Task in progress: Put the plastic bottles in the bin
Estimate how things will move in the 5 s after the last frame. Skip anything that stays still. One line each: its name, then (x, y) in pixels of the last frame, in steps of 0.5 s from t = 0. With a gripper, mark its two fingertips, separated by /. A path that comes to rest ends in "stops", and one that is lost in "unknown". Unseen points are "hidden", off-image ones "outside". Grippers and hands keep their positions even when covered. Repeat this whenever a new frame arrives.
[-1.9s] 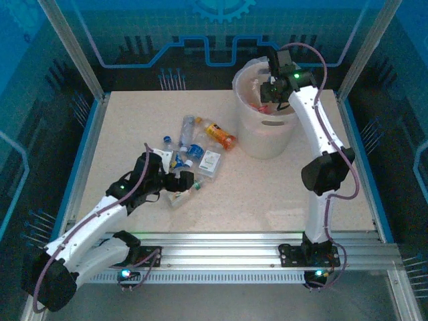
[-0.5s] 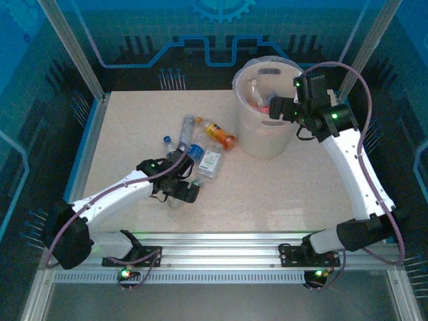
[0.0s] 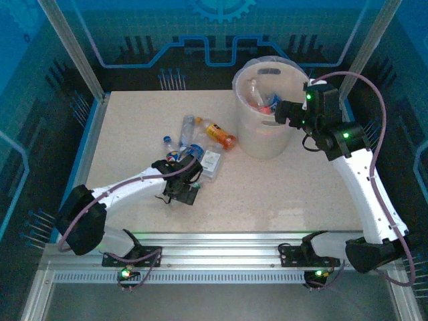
clear bottle with green neck band: (185, 194) (185, 194) (186, 192) (189, 187) (212, 142) (245, 88) (264, 76) (268, 82) (271, 90) (273, 98) (275, 107)
robot's left gripper: (165, 188)/(187, 197) (167, 192)/(188, 200) (176, 195)/(189, 201) (181, 193)/(194, 199) (196, 158)/(209, 164) (235, 91)/(248, 96) (255, 80)/(267, 85) (260, 88)/(270, 94) (258, 85)/(275, 95) (256, 81)/(276, 92) (214, 71)/(240, 82)
robot's right gripper: (283, 108)/(312, 112) (282, 108)/(311, 112) (282, 109)/(311, 113) (281, 114)/(310, 118) (281, 117)/(309, 121) (282, 123)/(310, 127) (283, 128)/(312, 132) (294, 131)/(322, 138) (298, 132)/(327, 139) (297, 132)/(325, 139) (268, 142)/(296, 146)

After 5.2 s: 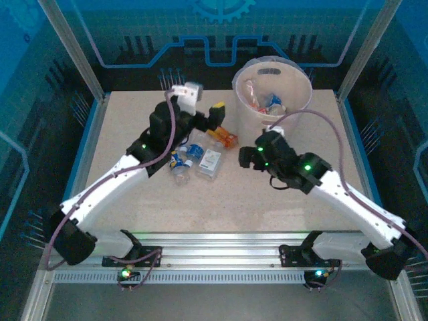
Pepsi bottle with blue cap: (175, 161) (175, 161) (175, 161) (174, 161) (173, 161) (174, 153) (176, 145) (189, 145) (206, 146) (224, 135) (241, 104)
robot's left gripper: (194, 94)/(221, 103) (151, 139)/(175, 134) (157, 161)/(178, 153) (162, 166)/(181, 159) (164, 167)/(179, 160) (167, 167)/(175, 163) (170, 155)/(179, 153) (201, 152)/(209, 155) (214, 153)/(221, 158) (214, 150)/(222, 155) (206, 142)/(223, 156)
robot's right gripper: (246, 153)/(273, 155) (220, 162)/(245, 161) (215, 163)/(240, 161) (215, 163)/(240, 161) (215, 163)/(240, 161) (216, 162)/(241, 161) (216, 149)/(241, 146) (210, 131)/(231, 127) (208, 130)/(229, 127) (210, 134)/(222, 131) (219, 110)/(231, 107)

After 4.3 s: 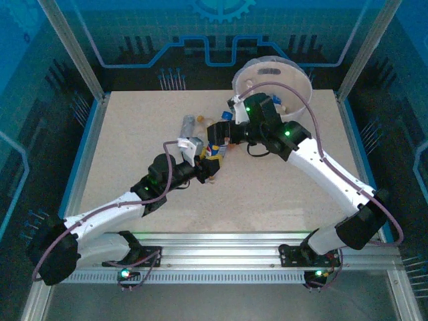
Pepsi bottle with blue cap: (217, 147) (234, 116) (252, 86) (263, 84) (260, 94) (256, 97) stops
robot's left gripper: (214, 151)/(221, 156) (209, 145)/(226, 158) (199, 140)/(217, 154) (192, 140)/(212, 151) (190, 141)/(211, 151) (189, 142)/(210, 151) (188, 143)/(209, 152) (178, 146)/(201, 149) (157, 154)/(178, 146) (157, 158)/(177, 149) (158, 160)/(178, 151)
robot's right gripper: (209, 133)/(228, 130) (213, 131)/(224, 128) (243, 70)/(258, 65) (258, 65)/(273, 61) (251, 84)/(264, 79) (245, 97)/(264, 89) (247, 86)/(273, 77) (232, 120)/(259, 111) (212, 155)/(238, 151) (203, 158)/(227, 157) (199, 157)/(222, 156)

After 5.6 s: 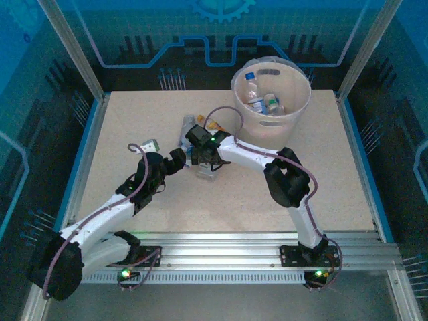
square clear bottle with white label: (210, 161) (215, 165) (217, 167) (219, 166) (216, 152) (228, 111) (260, 78) (273, 83) (279, 91) (283, 96) (284, 101)
robot's right gripper: (200, 158)/(223, 157) (206, 166)/(229, 165) (206, 169)/(229, 167) (210, 171)/(228, 169) (208, 161)/(227, 156) (217, 116)/(238, 108) (254, 81)/(276, 77) (267, 83)/(288, 79) (271, 92)/(292, 88) (274, 96)/(297, 92) (274, 93)/(300, 89)

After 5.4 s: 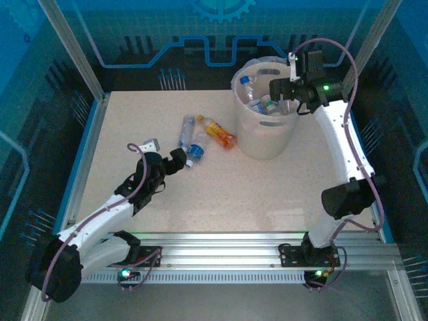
slim clear bottle with white cap: (187, 133) (187, 133) (187, 133) (187, 133) (181, 134) (177, 133) (176, 127) (192, 129) (205, 133) (209, 133) (212, 131)
robot's left gripper: (160, 159)/(180, 151) (169, 151)/(191, 146) (174, 131)/(193, 129) (176, 134)/(193, 132) (173, 140)/(187, 136) (174, 140)/(183, 137) (168, 128)/(177, 125) (196, 136)/(203, 136) (206, 139)/(213, 140) (210, 137)/(216, 139) (207, 136)/(219, 142)
robot's right gripper: (276, 89)/(304, 86) (267, 93)/(297, 90) (271, 107)/(300, 105) (273, 108)/(303, 107) (273, 109)/(302, 108) (273, 109)/(302, 108) (265, 109)/(292, 109) (237, 115)/(258, 114) (208, 124)/(228, 120) (197, 125)/(215, 121) (200, 124)/(210, 121)

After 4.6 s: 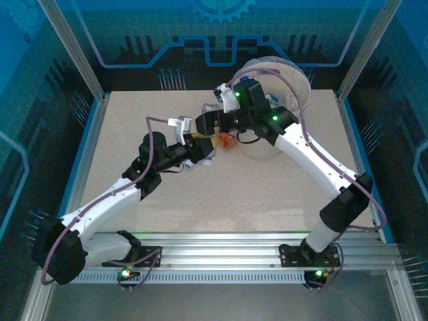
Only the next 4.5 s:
slim clear bottle with white cap: (209, 132) (213, 130) (232, 104) (248, 98) (265, 91) (266, 94) (266, 99) stops
robot's left gripper: (210, 136)/(216, 139) (206, 136)/(219, 142) (197, 135)/(209, 146) (191, 136)/(206, 145) (189, 137)/(206, 145) (190, 139)/(207, 145) (190, 141)/(208, 146) (189, 146)/(210, 149) (185, 150)/(208, 153) (184, 147)/(205, 150)
robot's right gripper: (197, 125)/(214, 121) (202, 123)/(212, 120) (223, 97)/(234, 92) (265, 55)/(279, 51) (263, 76)/(275, 72) (260, 89)/(281, 81) (256, 88)/(280, 79) (262, 86)/(291, 81) (266, 112)/(295, 111) (273, 128)/(300, 131)

